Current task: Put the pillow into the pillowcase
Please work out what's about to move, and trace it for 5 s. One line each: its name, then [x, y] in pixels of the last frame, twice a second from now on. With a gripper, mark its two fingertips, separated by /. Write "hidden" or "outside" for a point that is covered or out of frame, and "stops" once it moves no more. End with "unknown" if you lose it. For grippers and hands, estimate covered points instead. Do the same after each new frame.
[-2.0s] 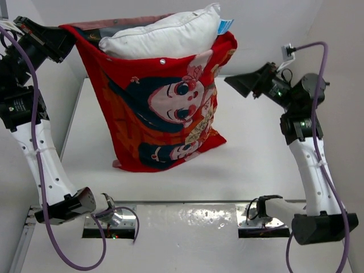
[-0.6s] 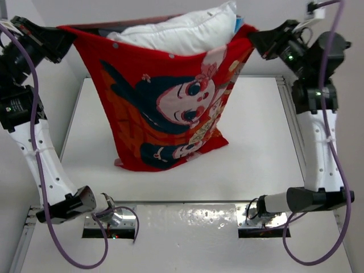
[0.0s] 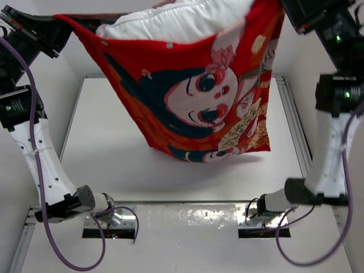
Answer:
red cartoon-print pillowcase: [188, 89] [179, 94] [117, 94] [83, 100] [83, 102] [89, 102] [92, 102] [92, 102] [92, 102] [95, 101] [118, 91]
white pillow: [192, 73] [187, 81] [124, 98] [89, 110] [88, 111] [94, 112] [97, 112] [97, 112] [97, 112] [99, 110] [124, 99]
robot's left gripper: [70, 16]/[70, 16] [98, 29]/[98, 29] outside [65, 1]/[65, 1] outside [82, 8]/[82, 8] [87, 8]/[87, 8] [87, 8]/[87, 8] [87, 8]/[87, 8] [86, 8]/[86, 8] outside
robot's right gripper: outside [244, 19]/[244, 19] outside [311, 10]/[309, 19] [236, 2]/[244, 14] [170, 75]/[177, 72] [149, 100]/[159, 92] [151, 120]/[158, 114] [154, 122]/[158, 119] [155, 134]/[156, 134] [192, 83]/[192, 83]

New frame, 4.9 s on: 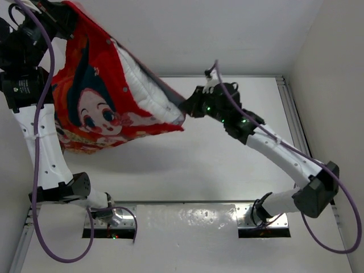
red cartoon-print pillowcase: [102, 94] [189, 80] [163, 94] [158, 90] [152, 88] [139, 94] [130, 96] [85, 89] [123, 105] [163, 121] [199, 135]
white pillow: [108, 102] [193, 83] [168, 97] [164, 96] [161, 97] [152, 103] [142, 106] [92, 97] [126, 110] [165, 123] [201, 135]
robot's left gripper: [72, 2]/[72, 2] outside outside outside outside outside [18, 1]/[18, 1] outside [98, 1]/[98, 1] [165, 63]/[182, 68] [109, 65]/[130, 71]
robot's right gripper: [181, 103]/[181, 103] [259, 11]/[259, 11] [230, 13]/[230, 13] [232, 19]/[232, 19] [216, 26]/[216, 26] [215, 12]/[215, 12] [198, 21]/[198, 21] [170, 44]/[170, 44] [210, 77]/[210, 77] [272, 131]/[272, 131] [286, 114]/[302, 130]

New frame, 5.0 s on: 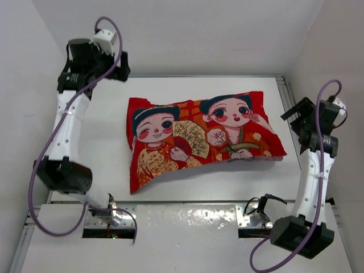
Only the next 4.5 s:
red cartoon-print pillowcase: [199, 135] [199, 136] [191, 133] [191, 133] [191, 133] [191, 133] [192, 133] [194, 134] [196, 134] [198, 135]
white pillow: [201, 135] [201, 136] [192, 133] [192, 133] [192, 133] [192, 133] [193, 133] [194, 134] [197, 135] [199, 136]
robot's left gripper: [110, 65]/[130, 71] [138, 120]/[152, 125] [122, 110]/[138, 113] [117, 107]/[134, 110] [120, 114]/[136, 116] [120, 114]/[135, 116] [118, 112]/[134, 115] [117, 111]/[133, 114] [101, 110]/[119, 110] [85, 114]/[105, 111]
robot's right gripper: [286, 114]/[302, 130] [254, 141]/[256, 142] [236, 140]/[244, 146] [251, 115]/[265, 127] [261, 125]/[264, 128] [258, 123]/[268, 134] [268, 129]/[268, 129] [277, 140]/[278, 141] [285, 127]/[300, 144] [285, 136]/[300, 154]

